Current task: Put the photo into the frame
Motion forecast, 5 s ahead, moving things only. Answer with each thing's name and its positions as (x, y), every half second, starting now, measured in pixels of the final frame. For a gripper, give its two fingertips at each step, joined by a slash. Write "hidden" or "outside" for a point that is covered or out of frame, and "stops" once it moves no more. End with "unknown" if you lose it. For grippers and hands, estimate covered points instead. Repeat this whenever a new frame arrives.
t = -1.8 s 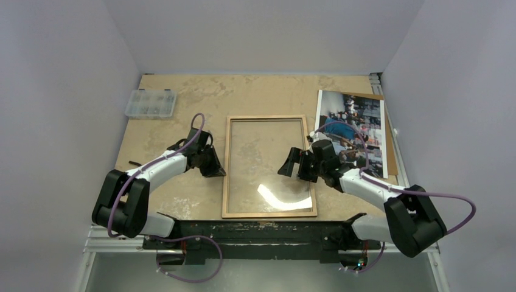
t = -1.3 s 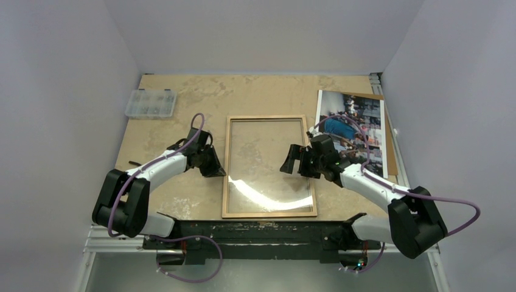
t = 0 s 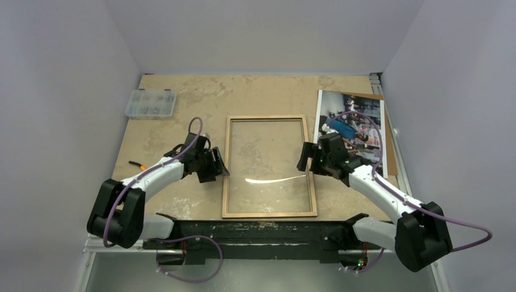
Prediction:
wooden picture frame: (268, 166) (267, 165) (263, 161) (259, 156) stops
clear glazing sheet: (268, 166) (267, 165) (263, 161) (259, 156) stops
robot's left gripper: (217, 178)/(228, 174) (214, 176)/(229, 170) (209, 169)/(224, 162) (206, 167)/(221, 161) (216, 160)/(234, 154) (253, 156)/(273, 155) (280, 152)/(300, 152) (308, 139)/(326, 137) (313, 146)/(331, 142) (317, 145)/(332, 140) (323, 141)/(332, 137)
robot's right gripper: (298, 165)/(317, 169) (306, 174)/(313, 176) (303, 171)/(305, 172) (293, 164)/(302, 165) (308, 144)/(328, 150) (311, 149)/(330, 156) (308, 156)/(325, 166) (339, 148)/(355, 163) (351, 153)/(361, 172) (351, 149)/(359, 168) (351, 148)/(358, 167)

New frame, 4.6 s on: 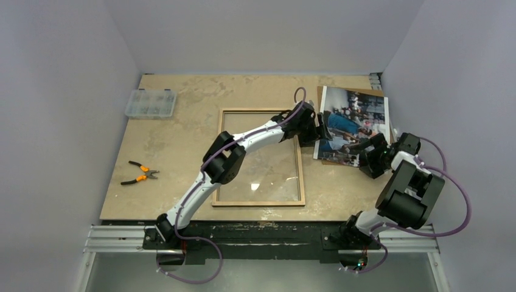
photo print with white back: (352, 127) (354, 125) (353, 125) (318, 134) (268, 147) (218, 154) (216, 156) (243, 166) (258, 183) (272, 199) (272, 200)
robot's left gripper: (318, 144)/(332, 139) (326, 138)/(334, 135) (326, 143)/(326, 143) (306, 137)/(306, 137) (247, 119)/(247, 119) (184, 104)/(184, 104) (255, 124)/(255, 124) (297, 184)/(297, 184) (311, 197)/(329, 211) (272, 181)/(290, 184) (226, 201)/(243, 195)
robot's right gripper: (351, 149)/(359, 168) (350, 148)/(358, 166) (350, 148)/(358, 165) (338, 150)/(349, 166) (328, 137)/(341, 150) (314, 141)/(326, 152) (311, 140)/(323, 150) (315, 144)/(327, 154) (316, 151)/(330, 161) (312, 166)/(324, 177) (304, 176)/(313, 184)

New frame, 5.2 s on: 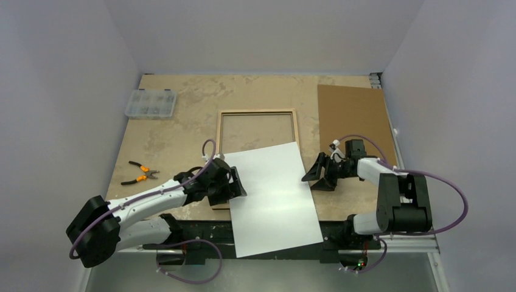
photo print with white back: (272, 200) (269, 197) (265, 194) (264, 194) (264, 194) (264, 191) (263, 182) (261, 174) (261, 173) (264, 172) (269, 167)
robot's left gripper: (227, 200)/(245, 194) (228, 199)/(245, 194) (217, 177)/(237, 173) (206, 193)/(226, 189) (223, 198)/(238, 195) (225, 197)/(239, 194) (227, 195)/(241, 192) (221, 183)/(239, 181) (214, 176)/(233, 173) (209, 169)/(228, 164) (205, 178)/(223, 170)
robot's right gripper: (302, 180)/(310, 187) (301, 177)/(306, 183) (302, 176)/(307, 183) (303, 178)/(310, 185) (297, 190)/(304, 195) (294, 181)/(299, 186) (291, 179)/(293, 181) (291, 168)/(291, 168) (291, 164)/(291, 164) (294, 155)/(294, 155) (301, 138)/(301, 138)

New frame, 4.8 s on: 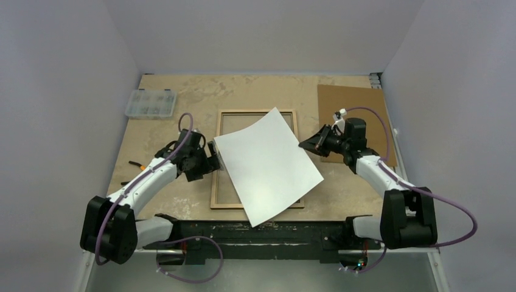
photo print with white back: (267, 167) (272, 166) (269, 174) (266, 179) (268, 176) (273, 163) (274, 154) (267, 152) (258, 155) stops
robot's left gripper: (204, 176)/(222, 168) (208, 178)/(224, 170) (211, 180)/(227, 173) (215, 178)/(230, 170) (214, 178)/(229, 171) (210, 181)/(225, 174) stops
robot's right gripper: (299, 145)/(299, 145) (305, 145)/(305, 145) (297, 161)/(299, 165) (291, 172)/(293, 174) (291, 167)/(291, 167) (295, 152)/(295, 152) (296, 140)/(296, 140) (287, 142)/(287, 142) (279, 151)/(279, 151) (276, 150)/(281, 155) (278, 142)/(295, 149)

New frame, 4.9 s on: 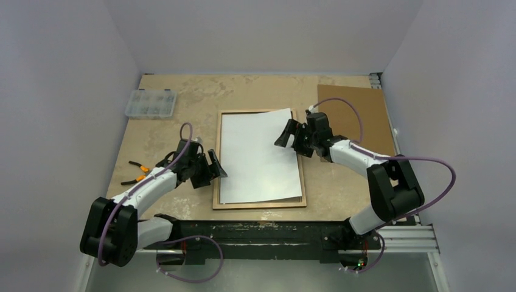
wooden picture frame: (259, 158) (259, 158) (256, 157) (245, 156) stops
photo print with white back: (259, 157) (259, 158) (256, 156) (245, 155) stops
robot's left gripper: (211, 182)/(225, 175) (211, 182)/(225, 175) (215, 180)/(229, 173) (203, 177)/(219, 170) (199, 161)/(219, 153) (221, 163)/(241, 157) (224, 162)/(244, 156) (226, 163)/(246, 157) (255, 153)/(275, 150) (300, 146)/(319, 143) (304, 141)/(322, 137)
robot's right gripper: (276, 143)/(292, 150) (287, 148)/(307, 153) (284, 159)/(299, 163) (268, 155)/(285, 158) (298, 147)/(316, 155) (324, 146)/(342, 158) (301, 138)/(319, 146) (285, 144)/(302, 152) (341, 134)/(358, 149) (380, 145)/(394, 163) (384, 147)/(396, 165)

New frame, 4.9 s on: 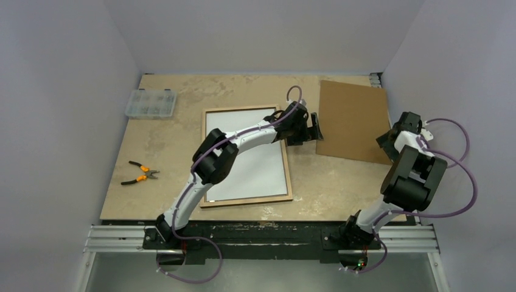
brown backing board: (354, 122) (353, 120) (353, 118) (352, 113) (341, 115) (323, 123) (301, 137) (300, 138) (300, 138) (299, 135) (300, 129)
robot's left gripper: (304, 142)/(322, 138) (310, 134)/(326, 126) (319, 133)/(331, 124) (317, 130)/(329, 123) (308, 137)/(318, 131) (294, 130)/(306, 127) (249, 169)/(268, 164) (259, 167)/(274, 160) (271, 162)/(283, 155) (274, 155)/(280, 151) (278, 142)/(278, 142)
robot's right gripper: (383, 148)/(396, 166) (383, 142)/(394, 160) (380, 138)/(391, 156) (381, 127)/(392, 145) (369, 137)/(380, 155) (335, 144)/(349, 158) (315, 156)/(330, 168) (331, 139)/(347, 152) (332, 134)/(344, 148) (325, 134)/(338, 145) (319, 143)/(333, 154)

